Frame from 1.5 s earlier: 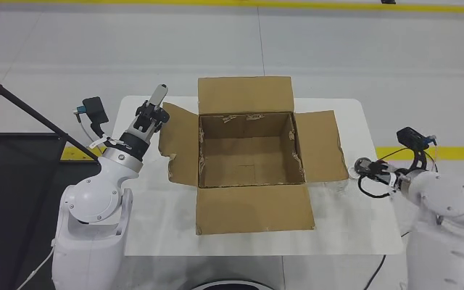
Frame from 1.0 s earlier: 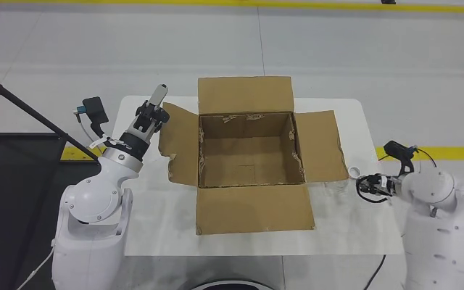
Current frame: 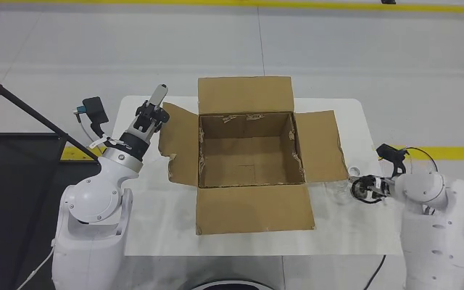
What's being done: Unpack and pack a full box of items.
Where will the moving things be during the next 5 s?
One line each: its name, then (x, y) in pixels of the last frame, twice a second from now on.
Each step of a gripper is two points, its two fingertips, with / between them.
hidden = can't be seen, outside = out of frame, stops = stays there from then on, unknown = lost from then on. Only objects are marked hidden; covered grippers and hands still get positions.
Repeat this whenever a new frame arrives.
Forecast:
cardboard box: (250, 154) (250, 154) (250, 154) (247, 154) (240, 154) stops
robot's left gripper: (159, 111)/(163, 86) (157, 113)/(161, 89) (138, 118)/(135, 95) stops
robot's right gripper: (348, 178)/(377, 190) (344, 158)/(373, 161) (320, 156)/(343, 153) (307, 162)/(331, 155) (298, 164)/(324, 155) (344, 164)/(382, 170) (350, 170)/(390, 176) (335, 178)/(372, 175) (325, 175)/(355, 171) (324, 176)/(346, 172) (324, 177)/(341, 174)

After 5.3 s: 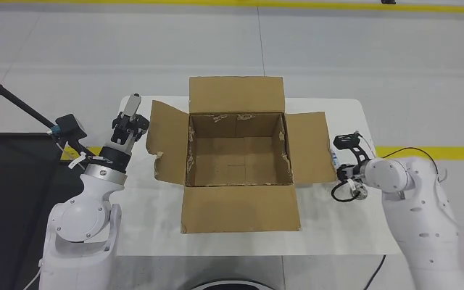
clear plastic bottle: (333, 169) (344, 162) (342, 143) (340, 125) (307, 130) (265, 142) (223, 153) (228, 155) stops
robot's left gripper: (138, 118)/(136, 95) (138, 118)/(136, 95) (138, 118)/(136, 95) (138, 118)/(136, 95) (131, 118)/(126, 95) (124, 122)/(117, 100) stops
robot's right gripper: (328, 173)/(341, 171) (343, 166)/(353, 165) (357, 135)/(367, 137) (344, 124)/(348, 123) (284, 137)/(291, 132) (226, 147)/(236, 140) (221, 156)/(231, 149) (224, 160)/(239, 150) (218, 161)/(247, 140) (246, 153)/(279, 131) (343, 131)/(384, 130)

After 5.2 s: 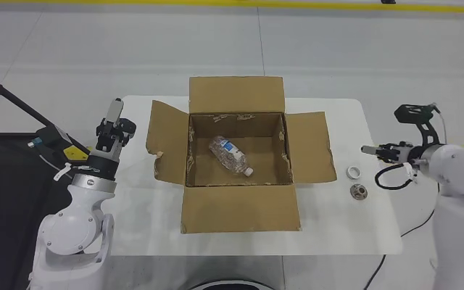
metal flange: (358, 191) (358, 191) (358, 191) (358, 191) (357, 189) (358, 173) (353, 140) (309, 136) (257, 143) (251, 149) (255, 154)
robot's right gripper: (360, 148)/(402, 150) (358, 179)/(387, 181) (350, 187)/(371, 188) (350, 188)/(368, 189) (354, 189)/(361, 189) (357, 169)/(364, 170) (358, 136)/(363, 135) (309, 131)/(315, 128) (243, 146)/(250, 141) (250, 150)/(256, 145) (248, 154)/(258, 147)

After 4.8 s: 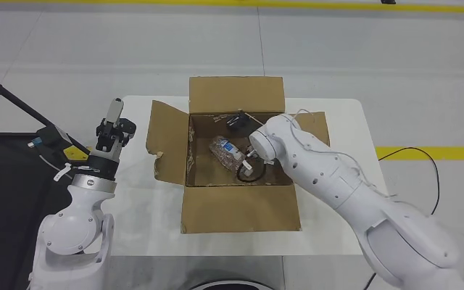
silver ring: hidden hidden hidden (353, 173) (353, 173) (353, 173) (346, 153) (338, 128) hidden hidden hidden
robot's left gripper: (124, 122)/(117, 100) (124, 122)/(117, 100) (124, 122)/(117, 100) (124, 122)/(117, 100) (124, 122)/(117, 100) (124, 122)/(117, 100) (124, 122)/(117, 100) (124, 122)/(117, 100) (124, 122)/(117, 100) (124, 122)/(117, 100) (108, 124)/(97, 101)
robot's right gripper: (250, 152)/(256, 147) (247, 154)/(262, 143) (271, 146)/(291, 134) (363, 135)/(385, 136) (357, 165)/(372, 166) (352, 169)/(363, 170) (358, 162)/(359, 162) (341, 125)/(342, 125) (265, 142)/(266, 142) (257, 154)/(258, 154) (261, 158)/(261, 158)

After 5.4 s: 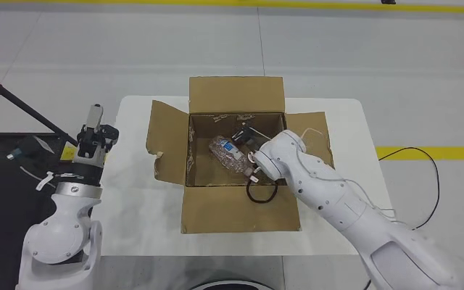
robot's left gripper: (107, 129)/(96, 106) (129, 141)/(131, 120) (158, 137)/(165, 120) (187, 141)/(203, 128) (196, 148)/(217, 136) (195, 148)/(217, 136) (194, 146)/(214, 133) (172, 134)/(181, 117) (149, 154)/(146, 139) (139, 165)/(141, 151) (164, 207)/(172, 198)
robot's right gripper: (255, 164)/(269, 153) (241, 152)/(278, 130) (294, 126)/(323, 124) (329, 132)/(347, 141) (318, 143)/(329, 150) (304, 141)/(307, 138) (267, 150)/(277, 138) (251, 163)/(267, 146) (247, 166)/(269, 145) (247, 166)/(269, 145) (270, 136)/(284, 117)

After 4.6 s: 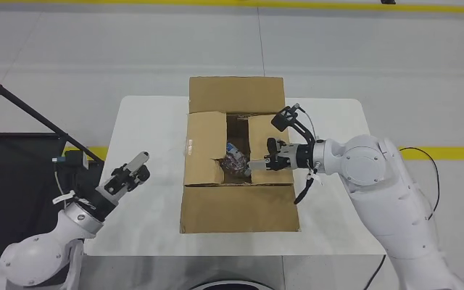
robot's left gripper: (142, 167)/(145, 154) (171, 216)/(177, 208) (192, 221)/(190, 214) (191, 211)/(186, 206) (186, 196)/(181, 190) (185, 185)/(183, 179) (189, 176)/(193, 168) (198, 174)/(207, 164) (199, 172)/(207, 162) (200, 171)/(209, 161) (194, 166)/(200, 155)
robot's right gripper: (247, 166)/(269, 145) (275, 129)/(289, 111) (276, 104)/(292, 96) (273, 92)/(290, 95) (268, 92)/(282, 95) (277, 92)/(283, 92) (288, 106)/(282, 100) (278, 128)/(276, 124) (290, 99)/(279, 111) (285, 115)/(273, 130) (283, 127)/(271, 142)

